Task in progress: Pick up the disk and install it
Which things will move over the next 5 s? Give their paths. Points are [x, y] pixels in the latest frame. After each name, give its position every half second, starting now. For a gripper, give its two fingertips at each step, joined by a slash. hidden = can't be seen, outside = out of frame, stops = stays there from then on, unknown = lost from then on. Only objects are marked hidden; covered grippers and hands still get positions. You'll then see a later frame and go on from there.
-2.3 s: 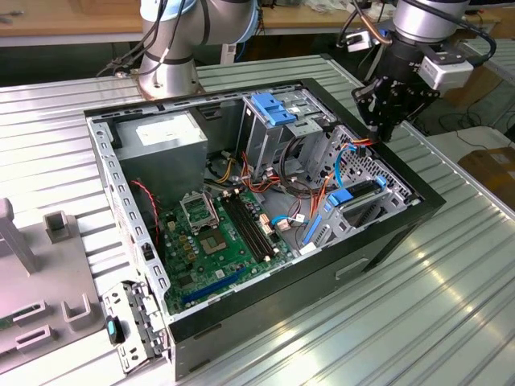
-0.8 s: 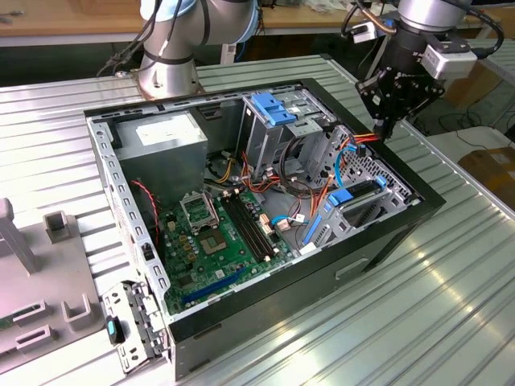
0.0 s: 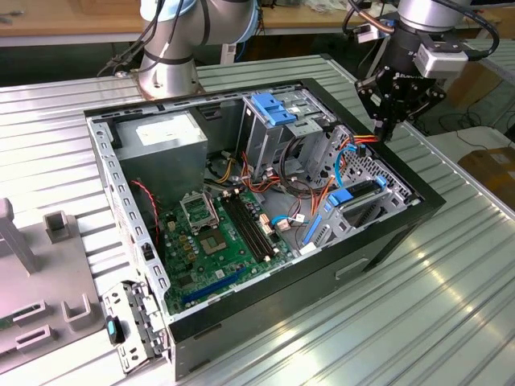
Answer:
gripper: [381, 135]/[385, 135] [381, 135]/[385, 135] [381, 137]/[385, 137] [381, 137]/[385, 137] [381, 137]/[385, 137] [381, 137]/[385, 138] [380, 139]/[384, 140] [379, 141]/[383, 142] [378, 142]/[382, 143] [377, 143]/[380, 145] [375, 144]/[378, 146]

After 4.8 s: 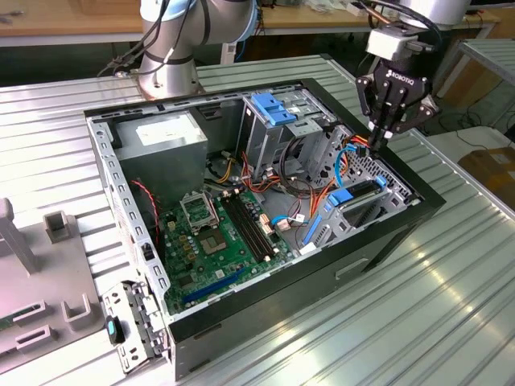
SATA power plug with multicoloured wires: [365, 145] [363, 146] [361, 147] [363, 152] [364, 158] [365, 164] [364, 167] [362, 169] stops
gripper: [376, 143]/[379, 145] [372, 145]/[375, 147] [370, 146]/[373, 148] [372, 150]/[376, 152] [376, 156]/[380, 159] [378, 162]/[381, 164] [373, 167]/[376, 170] [371, 169]/[374, 172] [371, 170]/[374, 173] [371, 173]/[374, 176] [370, 174]/[373, 177]

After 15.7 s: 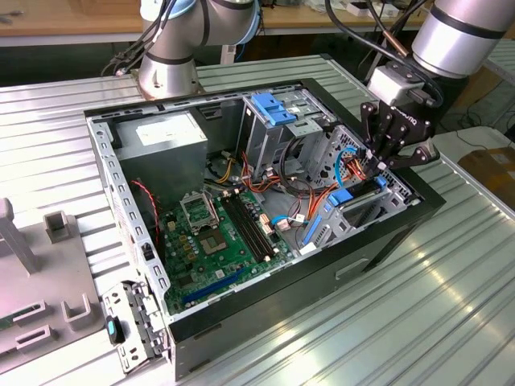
gripper: [373, 171]/[373, 172] [373, 171]/[374, 172] [377, 165]/[378, 165] [380, 148]/[380, 149] [371, 140]/[371, 140] [364, 141]/[368, 144] [366, 146]/[371, 150] [359, 145]/[369, 152] [362, 149]/[365, 151] [366, 155]/[369, 157] [368, 162]/[371, 165]

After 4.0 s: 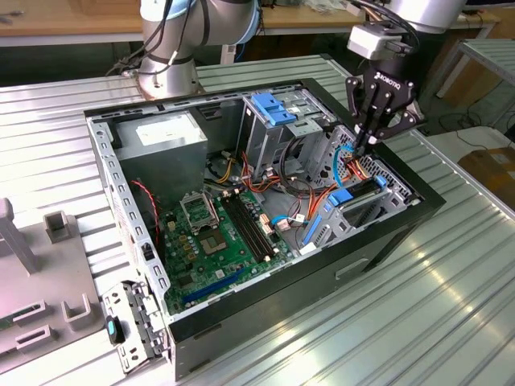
gripper: [362, 149]/[365, 151] [366, 155]/[369, 157] [368, 162]/[371, 165] [367, 167]/[370, 170] [367, 169]/[370, 172] [366, 174]/[368, 177] stops

